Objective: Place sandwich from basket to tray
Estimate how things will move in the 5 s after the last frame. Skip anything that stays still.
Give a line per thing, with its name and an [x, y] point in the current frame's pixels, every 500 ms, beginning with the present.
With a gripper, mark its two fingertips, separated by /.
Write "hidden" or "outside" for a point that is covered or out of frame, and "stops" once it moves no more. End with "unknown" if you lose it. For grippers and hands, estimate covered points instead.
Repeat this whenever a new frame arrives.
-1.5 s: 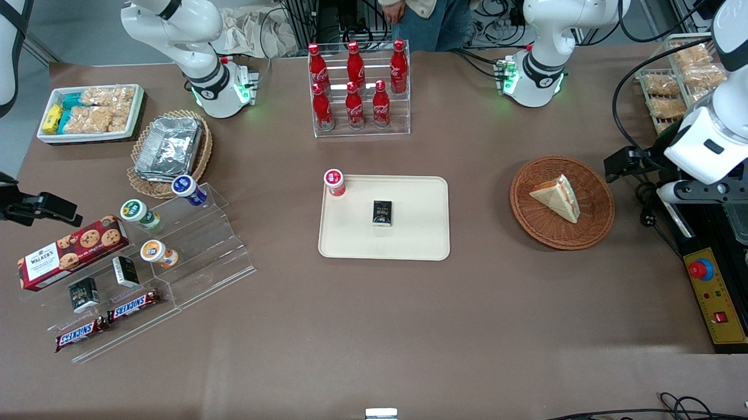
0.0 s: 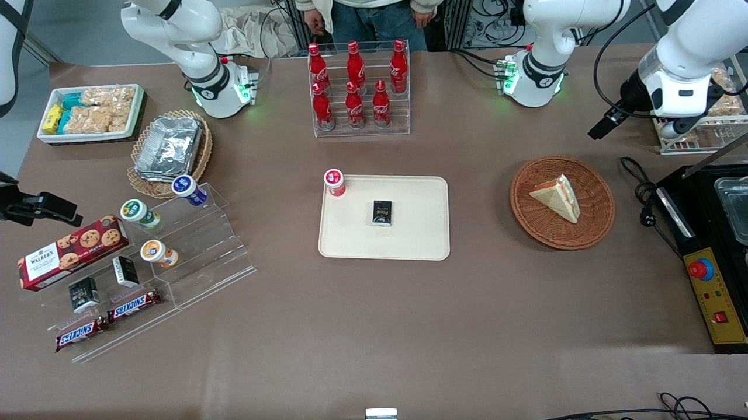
wrapped triangular sandwich: [557, 197] [557, 197] [557, 197] [558, 198] [563, 200] [557, 189] [522, 191] [478, 202] [436, 212] stops
gripper: [594, 137]/[619, 112] [581, 156]/[602, 132] [556, 187]/[574, 164] [549, 197]/[566, 175] [551, 199]/[560, 187] [559, 176]/[568, 169] [481, 171]/[490, 169] [438, 188]/[445, 188] [431, 197]/[438, 197] [430, 202]/[447, 202] [426, 211]/[459, 210]

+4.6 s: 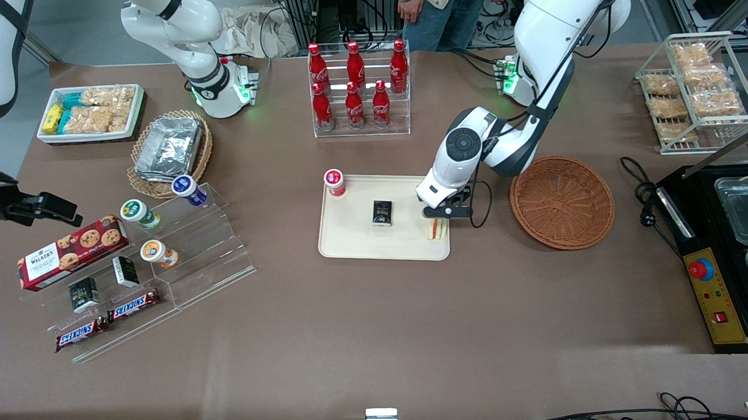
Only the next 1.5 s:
gripper: [428, 203]/[449, 203] [434, 208]/[468, 206] [496, 182]/[538, 178] [574, 167]/[619, 164]

